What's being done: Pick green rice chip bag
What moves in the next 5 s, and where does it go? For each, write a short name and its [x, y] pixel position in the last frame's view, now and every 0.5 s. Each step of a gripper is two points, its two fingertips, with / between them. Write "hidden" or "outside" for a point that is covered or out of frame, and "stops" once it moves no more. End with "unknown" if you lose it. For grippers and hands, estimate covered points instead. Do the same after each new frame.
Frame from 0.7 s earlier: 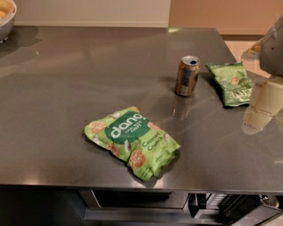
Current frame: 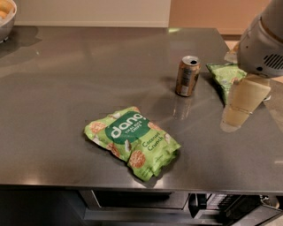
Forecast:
green Dang rice chip bag: [133, 140] [133, 140] [133, 140] [133, 140] [133, 140] [133, 140] [132, 136] [131, 130] [130, 123] [129, 112] [131, 102]
robot gripper with beige fingers: [229, 128]/[227, 58] [191, 133]/[200, 64] [163, 137]/[177, 74] [144, 144]/[161, 82] [130, 151]/[148, 91] [128, 152]/[144, 100] [129, 146]/[141, 106] [130, 136]/[139, 111] [131, 127]/[136, 116] [132, 115]/[137, 105] [134, 106]/[139, 95]

